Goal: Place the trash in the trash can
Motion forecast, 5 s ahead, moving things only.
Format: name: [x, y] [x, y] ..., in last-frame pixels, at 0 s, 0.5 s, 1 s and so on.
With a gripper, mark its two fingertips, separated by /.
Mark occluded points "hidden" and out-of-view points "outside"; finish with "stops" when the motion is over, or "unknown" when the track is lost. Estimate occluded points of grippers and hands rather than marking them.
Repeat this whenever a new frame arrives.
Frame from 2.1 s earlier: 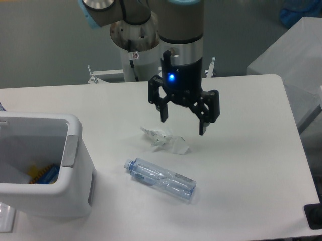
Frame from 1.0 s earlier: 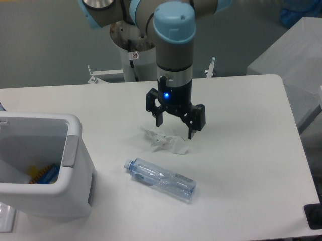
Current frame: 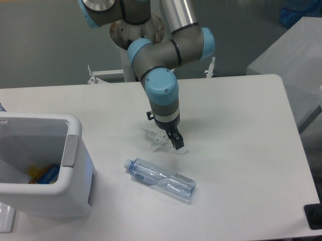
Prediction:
crumpled white plastic wrapper: [166, 141] [166, 142] [167, 143] [174, 142] [150, 138] [105, 129] [52, 127] [29, 143] [45, 165] [46, 168] [46, 168]
gripper: [177, 146]/[165, 124] [174, 147]/[164, 127] [174, 144]/[171, 139] [183, 142]/[183, 142] [180, 145]/[180, 145] [136, 126]/[136, 126] [68, 123]/[68, 123] [17, 138]/[16, 137] [28, 143]/outside [114, 150]/[77, 137] [172, 161]/[134, 154]

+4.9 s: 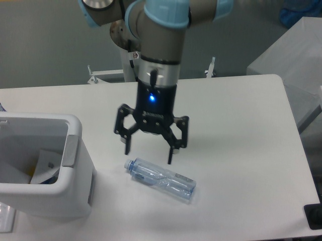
clear plastic bottle: [161, 179] [161, 179] [161, 179] [161, 179] [161, 179] [162, 178] [164, 177] [167, 170] [168, 167] [174, 169] [182, 171]
gripper: [167, 159]/[129, 151] [179, 170]/[152, 155] [176, 164]/[163, 143] [149, 177]/[143, 153] [140, 180]/[135, 156] [144, 182]/[139, 159] [146, 183]/[141, 161] [146, 182]/[142, 163] [146, 180]/[142, 165] [151, 183]/[146, 168] [163, 189]/[156, 176]

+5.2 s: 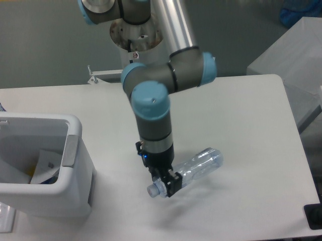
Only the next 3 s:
clear plastic bottle: [186, 172] [163, 164] [124, 148] [43, 133] [22, 144] [24, 165] [25, 161]
gripper: [170, 193]/[159, 181] [172, 189]/[149, 184] [129, 157]/[99, 153] [36, 141]/[4, 132] outside outside [50, 164]/[2, 148]

